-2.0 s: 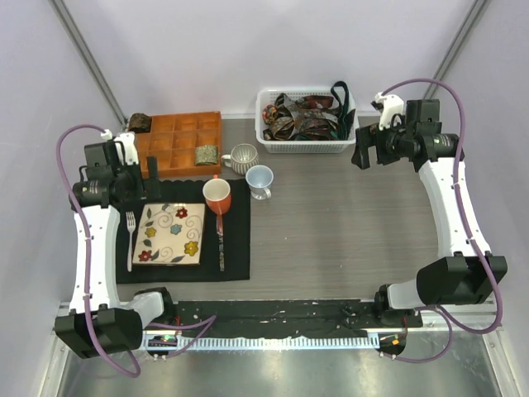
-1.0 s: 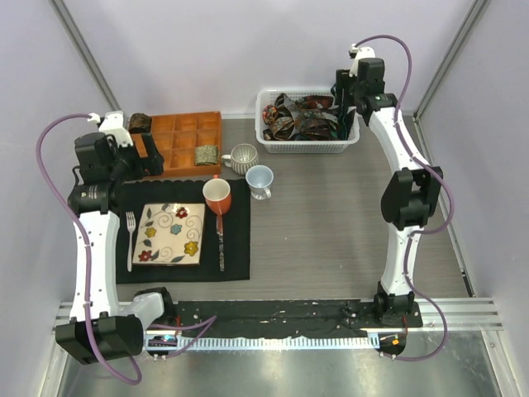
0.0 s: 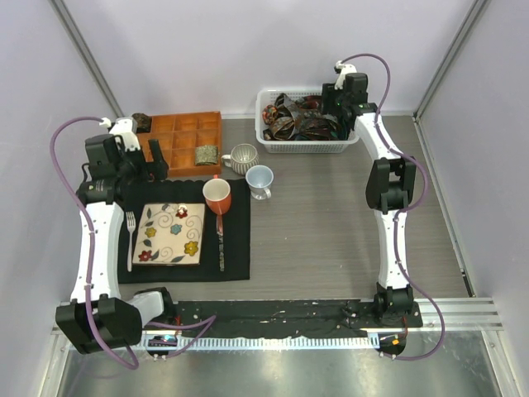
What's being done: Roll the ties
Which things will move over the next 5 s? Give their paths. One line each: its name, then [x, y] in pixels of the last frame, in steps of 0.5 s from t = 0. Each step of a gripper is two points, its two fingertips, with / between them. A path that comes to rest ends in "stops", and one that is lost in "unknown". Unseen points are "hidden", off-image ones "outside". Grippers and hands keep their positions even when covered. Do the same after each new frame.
orange floral tie: [296, 118] [296, 118] [296, 118] [296, 118] [294, 118] [293, 117] [299, 106] [327, 86] [382, 90] [412, 135] [344, 187]
robot's left gripper: [136, 169]/[167, 165] [139, 169]/[168, 166] [141, 173]/[170, 170] [142, 175]/[171, 172] [142, 177]/[171, 173] [143, 178]/[172, 174] [144, 176]/[173, 174] [146, 170]/[175, 170] [157, 157]/[184, 163] [166, 159]/[192, 169] [170, 175]/[195, 188]
robot's right gripper: [319, 107]/[334, 106] [297, 115]/[314, 116] [284, 121]/[300, 123] [277, 124]/[291, 127] [273, 120]/[286, 124] [278, 123]/[279, 123] [291, 98]/[292, 98] [314, 73]/[315, 73] [422, 47]/[423, 48] [430, 112]/[431, 113] [351, 167]/[351, 167]

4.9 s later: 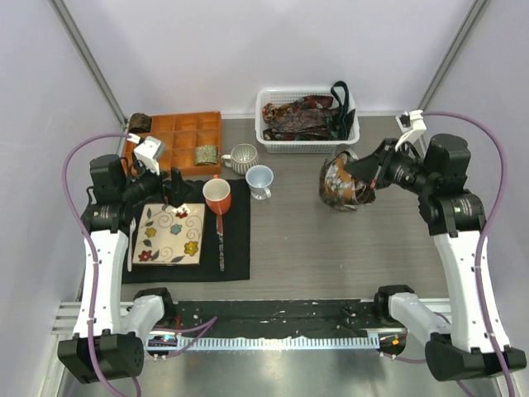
orange floral tie: [344, 179] [343, 211] [347, 240] [355, 242] [358, 243] [357, 240] [352, 237] stops
robot's left gripper: [169, 174]/[194, 186] [181, 180]/[202, 197] [225, 217]/[232, 243] [285, 245]/[280, 274] [292, 229]/[290, 258] [285, 220]/[287, 248] [275, 247]/[275, 248] [257, 253]/[257, 253] [259, 238]/[262, 246] [267, 227]/[271, 248] [286, 246]/[285, 265]
robot's right gripper: [350, 164]/[350, 164] [363, 183]/[364, 182] [374, 223]/[375, 223] [388, 236]/[389, 236] [389, 241]/[389, 241] [391, 241]/[391, 240] [388, 235]/[389, 234] [378, 240]/[380, 233] [404, 216]/[415, 204] [380, 239]/[389, 229] [408, 249]/[415, 244]

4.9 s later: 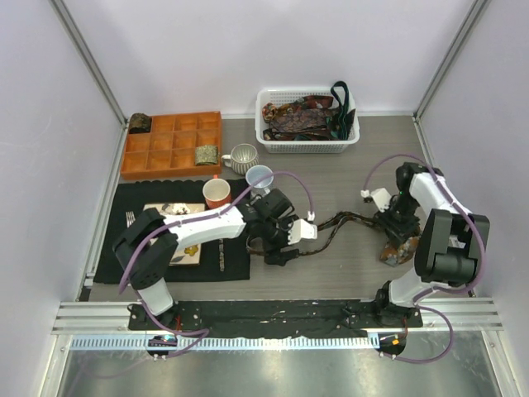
orange floral tie: [351, 235] [348, 231] [345, 226] [345, 224] [347, 229] [351, 235] [354, 237] [350, 237] [345, 236] stops
robot's left gripper: [285, 243]/[285, 265] [279, 253]/[278, 256] [282, 229]/[282, 231] [274, 231]/[275, 233] [270, 238]/[271, 240] [274, 225]/[275, 229] [275, 213]/[279, 237] [294, 222]/[294, 245] [289, 237]/[289, 238] [280, 239]/[281, 241] [280, 236]/[281, 244]
robot's right gripper: [396, 248]/[403, 243] [435, 228]/[444, 221] [408, 207]/[424, 193] [382, 225]/[392, 205] [387, 240]/[387, 240] [392, 240]/[392, 239] [392, 243]/[392, 243] [384, 243]/[384, 243] [396, 217]/[406, 203] [421, 214]/[435, 203] [383, 258]/[398, 243]

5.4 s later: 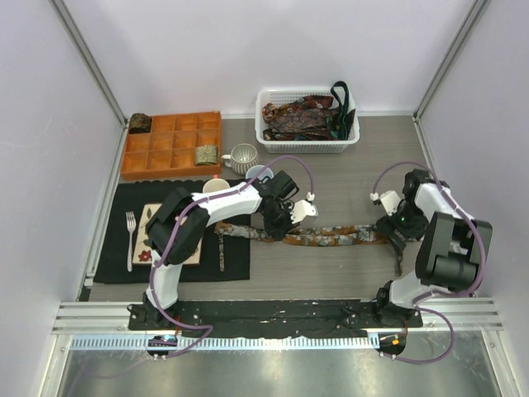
orange floral tie: [341, 235] [339, 233] [339, 233] [339, 234] [341, 234] [341, 234] [341, 234] [342, 234] [344, 235] [352, 233] [363, 228]
robot's left gripper: [280, 238]/[280, 239] [280, 237]/[280, 240] [277, 224]/[279, 242] [305, 224]/[306, 251] [323, 233]/[323, 243] [320, 232]/[321, 244] [316, 226]/[317, 245] [311, 220]/[312, 243] [313, 230]/[313, 238] [301, 216]/[304, 241] [280, 194]/[289, 224]
robot's right gripper: [399, 252]/[417, 240] [416, 218]/[436, 207] [400, 234]/[413, 230] [402, 236]/[413, 234] [403, 238]/[414, 236] [408, 238]/[418, 237] [411, 239]/[421, 237] [413, 241]/[422, 239] [415, 242]/[424, 239] [433, 237]/[442, 234] [436, 220]/[458, 212]

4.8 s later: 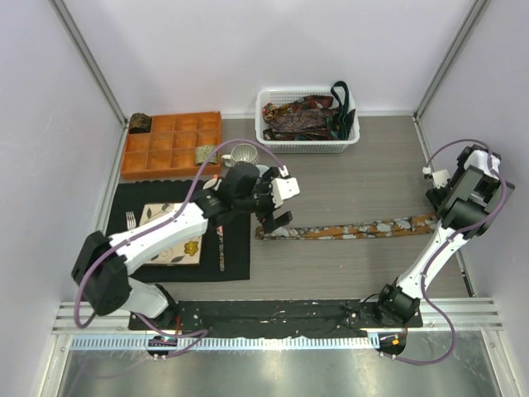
orange floral tie: [362, 228] [364, 227] [364, 227] [364, 227] [367, 229] [368, 229] [369, 229] [369, 229] [370, 229] stops
robot's left gripper: [281, 193]/[290, 222] [276, 181]/[290, 208] [278, 200]/[284, 229] [280, 221]/[282, 242] [289, 232]/[290, 244] [269, 219]/[273, 243] [261, 227]/[264, 247] [262, 228]/[264, 243] [261, 231]/[261, 242] [282, 228]/[283, 236] [283, 231]/[284, 240]
robot's right gripper: [442, 227]/[456, 223] [439, 176]/[468, 166] [350, 187]/[364, 180] [314, 222]/[320, 223] [307, 225]/[309, 226] [297, 233]/[298, 233] [291, 236]/[291, 236] [291, 236]/[291, 236] [292, 237]/[292, 237] [292, 237]/[292, 237] [293, 233]/[297, 234]

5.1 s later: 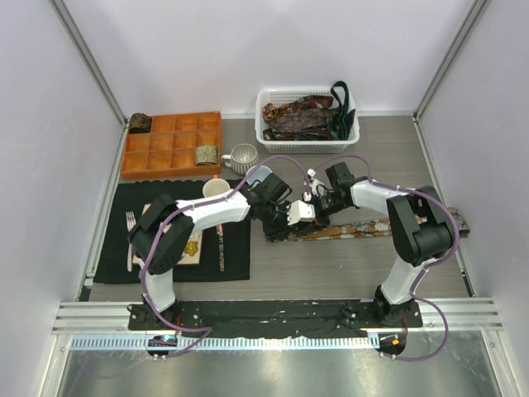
robot's left gripper: [283, 231]/[284, 240] [283, 233]/[284, 242] [284, 231]/[285, 242] [275, 226]/[277, 242] [276, 227]/[277, 237] [295, 227]/[296, 234] [296, 230]/[296, 236] [294, 231]/[295, 237] [294, 232]/[295, 238] [286, 228]/[289, 245] [282, 225]/[285, 242]
robot's right gripper: [294, 232]/[298, 233] [290, 230]/[296, 232] [294, 233]/[294, 233] [300, 234]/[300, 234] [300, 236]/[300, 236] [300, 236]/[300, 236] [301, 234]/[302, 234] [304, 226]/[309, 229] [301, 230]/[301, 230] [305, 233]/[305, 233] [306, 234]/[306, 234]

